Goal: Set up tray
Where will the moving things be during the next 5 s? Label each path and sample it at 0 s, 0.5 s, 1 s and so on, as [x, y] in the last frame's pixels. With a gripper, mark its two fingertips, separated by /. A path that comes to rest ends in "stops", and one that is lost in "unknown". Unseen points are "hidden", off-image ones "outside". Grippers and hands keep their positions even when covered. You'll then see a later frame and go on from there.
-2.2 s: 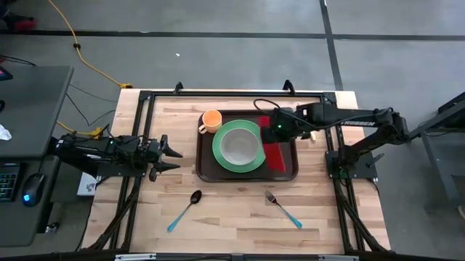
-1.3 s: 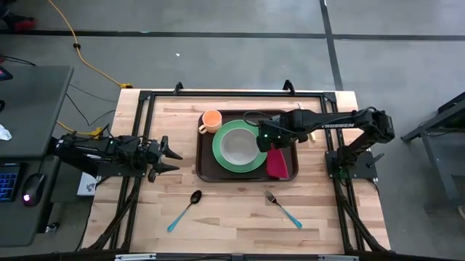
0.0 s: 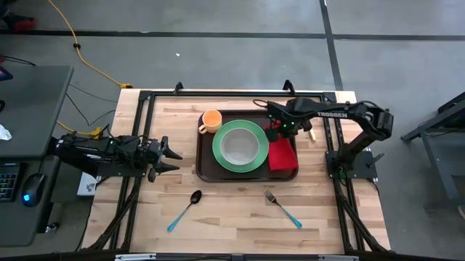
robot's right gripper: [284, 137]/[284, 137] [286, 143]/[286, 143] [285, 140]/[285, 140] [285, 142]/[285, 142] [286, 141]/[286, 141] [287, 143]/[287, 143] [286, 141]/[286, 141] [286, 141]/[289, 140] [287, 146]/[293, 144] [284, 148]/[289, 145] [282, 165]/[286, 160]

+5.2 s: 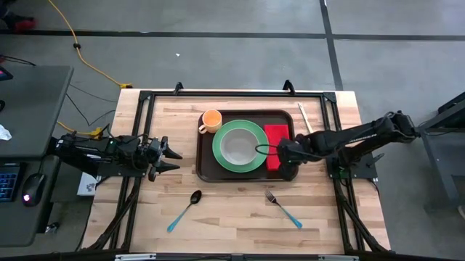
robot's right gripper: [282, 163]/[285, 158] [281, 161]/[284, 155] [279, 167]/[282, 161] [275, 172]/[276, 166] [272, 171]/[273, 165] [272, 172]/[273, 166] [274, 175]/[274, 168] [273, 172]/[274, 168] [274, 172]/[274, 171] [273, 173]/[274, 171] [273, 169]/[273, 169]

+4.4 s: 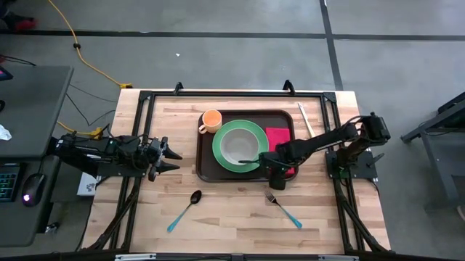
robot's right gripper: [274, 173]/[274, 171] [273, 171]/[274, 170] [276, 169]/[276, 167] [278, 168]/[279, 164] [281, 170]/[282, 165] [285, 169]/[286, 165] [284, 164]/[285, 160] [284, 164]/[285, 160] [290, 158]/[292, 154] [295, 153]/[297, 149] [297, 149]/[300, 146]

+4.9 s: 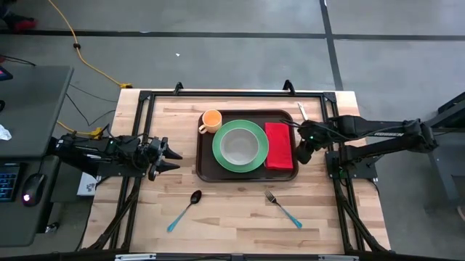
robot's right gripper: [297, 149]/[300, 146] [297, 150]/[300, 147] [299, 151]/[302, 148] [293, 165]/[295, 162] [294, 179]/[296, 176] [300, 194]/[301, 191] [299, 219]/[300, 215] [297, 228]/[298, 225] [295, 230]/[296, 226] [290, 224]/[291, 220] [292, 210]/[294, 205]

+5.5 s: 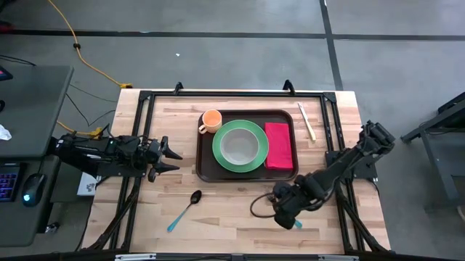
robot's right gripper: [287, 209]/[289, 204] [280, 206]/[283, 201] [280, 205]/[283, 200] [279, 201]/[282, 197] [279, 202]/[282, 197] [279, 205]/[281, 200] [280, 210]/[282, 205] [284, 210]/[286, 205] [284, 210]/[286, 205] [281, 210]/[283, 205] [279, 209]/[281, 205]

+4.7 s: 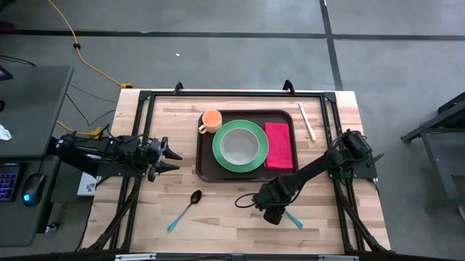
fork with blue handle: [284, 210] [285, 208] [285, 207] [286, 207] [290, 210] [292, 209] [290, 196] [286, 175] [281, 160] [278, 152] [277, 148]
robot's right gripper: [278, 210]/[281, 206] [279, 209]/[281, 205] [280, 206]/[281, 206] [282, 207]/[283, 207] [285, 210]/[285, 210] [288, 208]/[288, 208] [285, 192]/[285, 192] [281, 170]/[281, 170] [278, 155]/[278, 155] [274, 145]/[274, 145] [275, 142]/[275, 142]

